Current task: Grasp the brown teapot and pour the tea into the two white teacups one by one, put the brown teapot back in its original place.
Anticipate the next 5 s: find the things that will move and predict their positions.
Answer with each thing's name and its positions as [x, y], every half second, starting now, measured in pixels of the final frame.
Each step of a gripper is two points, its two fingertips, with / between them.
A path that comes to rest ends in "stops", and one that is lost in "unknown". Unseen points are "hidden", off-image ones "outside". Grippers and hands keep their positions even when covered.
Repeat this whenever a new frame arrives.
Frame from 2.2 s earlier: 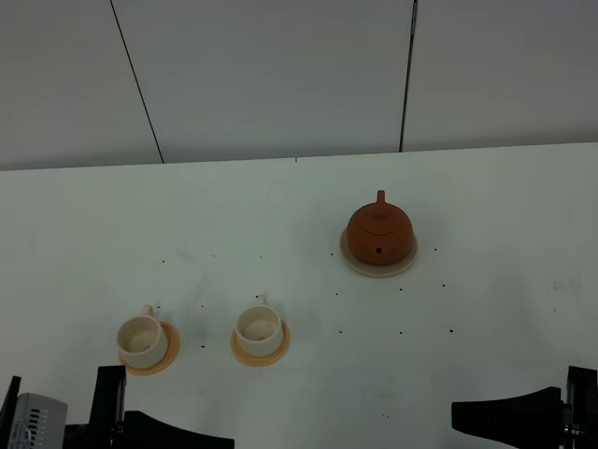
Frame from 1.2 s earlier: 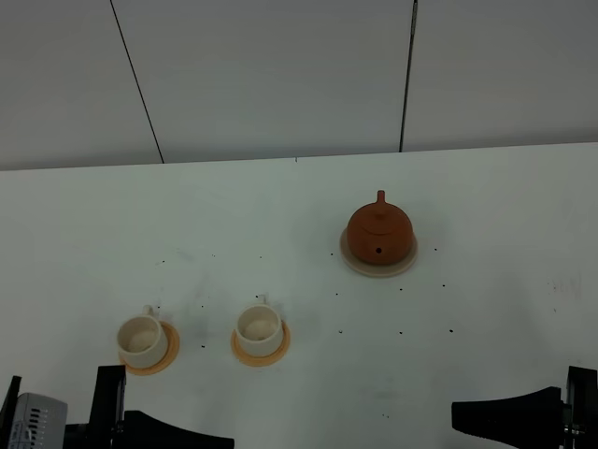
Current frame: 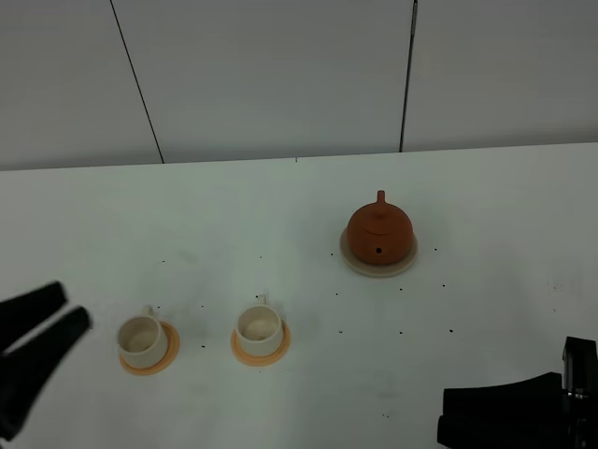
right gripper: [445, 402]/[439, 429] [446, 397]/[439, 430] [446, 397]/[438, 432] [439, 361]/[433, 391] [425, 291]/[422, 311] [412, 221]/[411, 231] [406, 170]/[407, 178] [401, 124]/[403, 133] [387, 141]/[391, 149] [343, 169]/[348, 177] [336, 186]/[341, 193]

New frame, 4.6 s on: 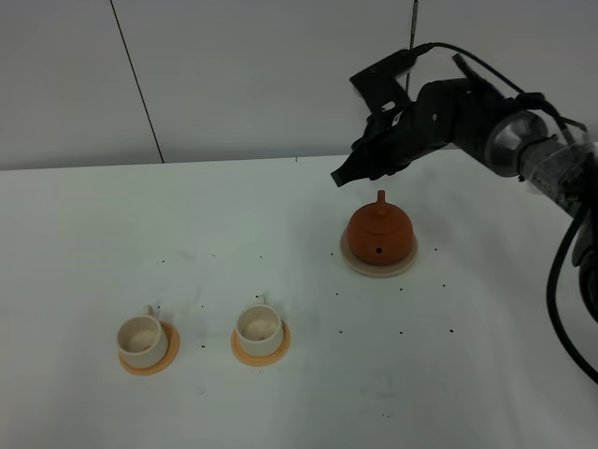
right gripper: [333, 175]/[337, 182] [337, 188]/[342, 196] [341, 202]/[348, 210] [344, 205]/[350, 213] [345, 206]/[351, 213] [349, 207]/[355, 214] [354, 209]/[361, 216] [358, 209]/[365, 216] [360, 206]/[367, 212] [370, 206]/[377, 213] [379, 207]/[385, 214]

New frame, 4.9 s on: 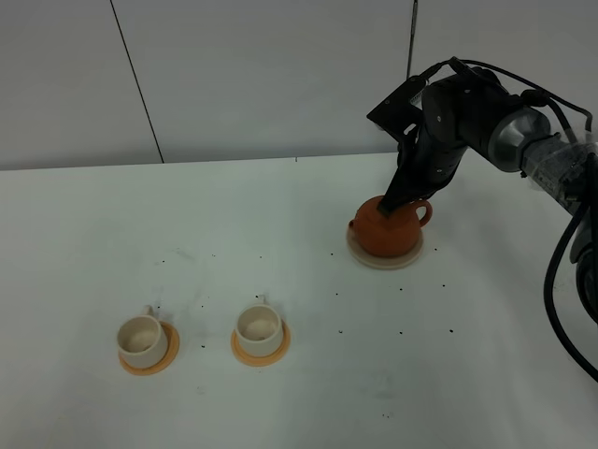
right gripper: [379, 208]/[386, 214] [376, 205]/[383, 212] [376, 206]/[383, 213] [378, 208]/[386, 216] [379, 210]/[387, 217] [378, 209]/[386, 216] [378, 203]/[386, 210] [384, 189]/[391, 198] [393, 174]/[398, 188] [402, 160]/[405, 178] [415, 155]/[419, 175]

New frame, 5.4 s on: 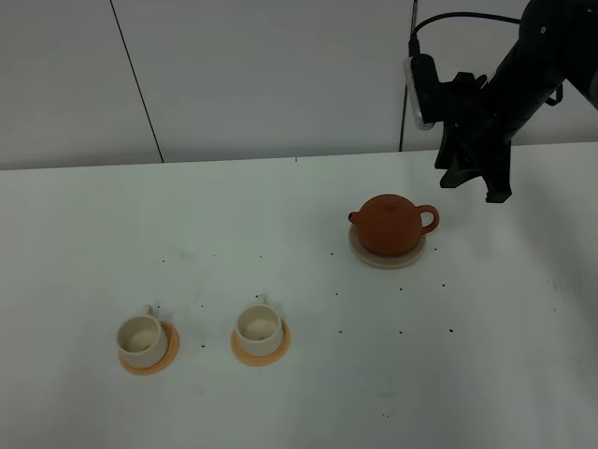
right gripper: [437, 166]/[445, 184] [436, 181]/[444, 200] [435, 197]/[444, 215] [422, 201]/[433, 221] [415, 195]/[426, 216] [413, 199]/[423, 219] [412, 201]/[421, 222] [411, 202]/[421, 222] [411, 202]/[421, 223] [412, 203]/[422, 224] [416, 204]/[425, 224]

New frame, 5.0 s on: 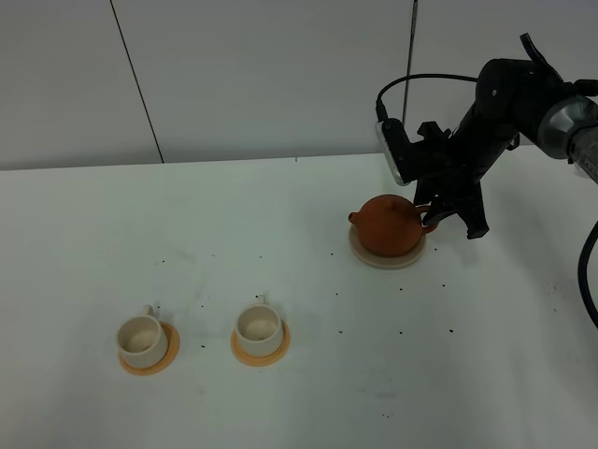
brown teapot: [391, 225] [391, 225] [391, 227] [391, 228] [390, 230] [386, 231] [382, 228] [377, 219] [360, 194] [331, 183] [265, 200]
right gripper: [416, 204]/[425, 224] [417, 206]/[425, 223] [419, 211]/[423, 220] [419, 213]/[424, 221] [418, 215]/[423, 222] [413, 214]/[418, 222] [409, 211]/[414, 219] [405, 203]/[410, 211] [391, 186]/[395, 193] [365, 182]/[368, 188] [300, 197]/[304, 205]

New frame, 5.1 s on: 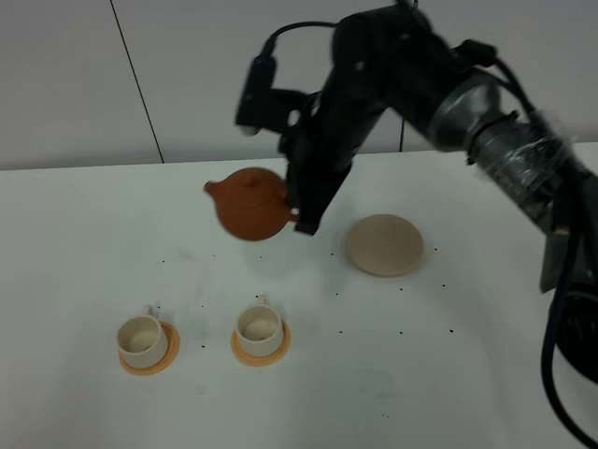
brown teapot: [254, 203] [203, 244] [173, 283] [177, 308] [181, 314] [182, 315] [185, 314] [189, 311] [184, 311] [182, 305] [187, 299]
right gripper: [290, 200]/[293, 208] [239, 240]/[242, 247] [210, 277]/[213, 285] [216, 301]/[219, 309] [220, 307]/[223, 314] [222, 305]/[225, 313] [225, 300]/[228, 308] [228, 294]/[231, 301] [223, 292]/[226, 300] [219, 285]/[222, 292] [223, 277]/[226, 284]

